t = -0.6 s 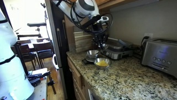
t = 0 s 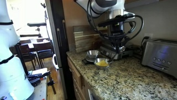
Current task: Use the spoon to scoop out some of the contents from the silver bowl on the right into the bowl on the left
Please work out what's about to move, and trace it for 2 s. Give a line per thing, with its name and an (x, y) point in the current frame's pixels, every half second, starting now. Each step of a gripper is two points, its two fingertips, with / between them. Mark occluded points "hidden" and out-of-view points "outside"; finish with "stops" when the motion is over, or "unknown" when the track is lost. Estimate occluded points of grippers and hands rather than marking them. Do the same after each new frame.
metal spoon: (116, 55) (116, 64) (117, 72) (117, 77) (117, 78)
robot gripper: (118, 54)/(117, 52) (120, 62)/(119, 60) (120, 70)/(119, 68) (120, 75)/(119, 73) (123, 77)/(117, 73)

